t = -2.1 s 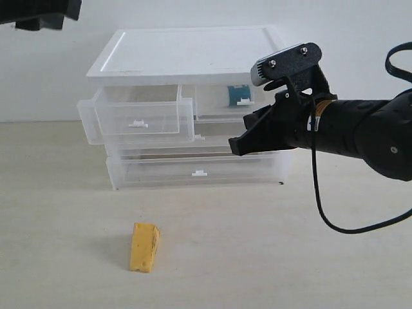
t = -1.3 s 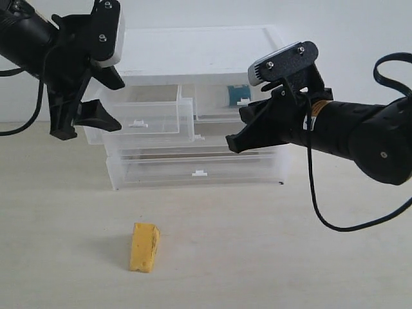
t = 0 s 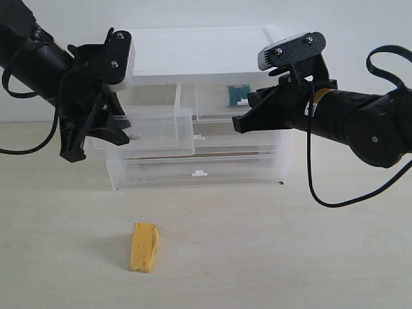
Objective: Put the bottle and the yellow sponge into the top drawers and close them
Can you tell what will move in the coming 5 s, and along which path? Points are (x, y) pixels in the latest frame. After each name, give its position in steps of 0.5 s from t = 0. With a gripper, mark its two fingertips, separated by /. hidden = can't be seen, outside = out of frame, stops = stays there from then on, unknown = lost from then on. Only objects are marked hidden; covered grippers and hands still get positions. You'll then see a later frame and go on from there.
robot's left gripper: (131, 126)/(129, 140) (134, 96)/(134, 138) (116, 32)/(126, 70) (61, 37)/(63, 39) outside outside outside stops
robot's right gripper: (250, 98)/(257, 96) (250, 99)/(257, 97) (251, 100)/(257, 97) (264, 83)/(271, 81) (245, 108)/(253, 106) (226, 199)/(234, 194) (141, 262)/(196, 237) (118, 245)/(173, 228) (103, 254)/(156, 236) (129, 256)/(152, 247) (114, 239)/(155, 222)

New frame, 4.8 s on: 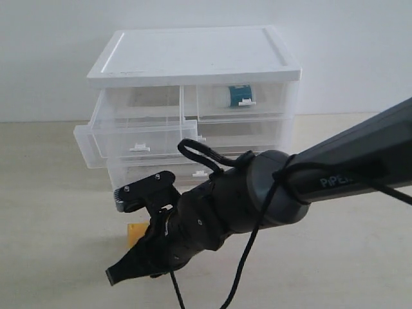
yellow sponge wedge: (141, 248) (141, 249) (149, 248) (120, 158) (125, 132) (138, 121) (152, 110) (147, 138) (147, 140) (148, 134) (148, 110)
small clear plastic drawer: (140, 133) (140, 133) (140, 133) (140, 133) (140, 133) (140, 133) (140, 133) (141, 135) (141, 136) (141, 131) (144, 111)
robot's right gripper: (144, 263)/(155, 257) (109, 244)/(145, 230) (127, 250)/(147, 236) (53, 187)/(80, 163) (119, 76)/(138, 58) (124, 110)/(137, 91) (127, 113)/(137, 93) (116, 74)/(134, 52) (147, 145)/(147, 145) (129, 144)/(129, 144) (170, 99)/(170, 99)

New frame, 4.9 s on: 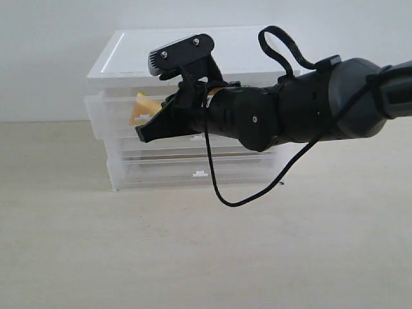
yellow sponge wedge: (148, 111) (150, 107) (151, 104) stops
small clear plastic drawer: (144, 112) (145, 108) (147, 105) stops
robot's right gripper: (166, 105)/(167, 105) (164, 96)/(164, 96) (158, 120)/(158, 120) (160, 100)/(161, 100) (158, 106)/(158, 106) (188, 53)/(189, 53) outside outside stops

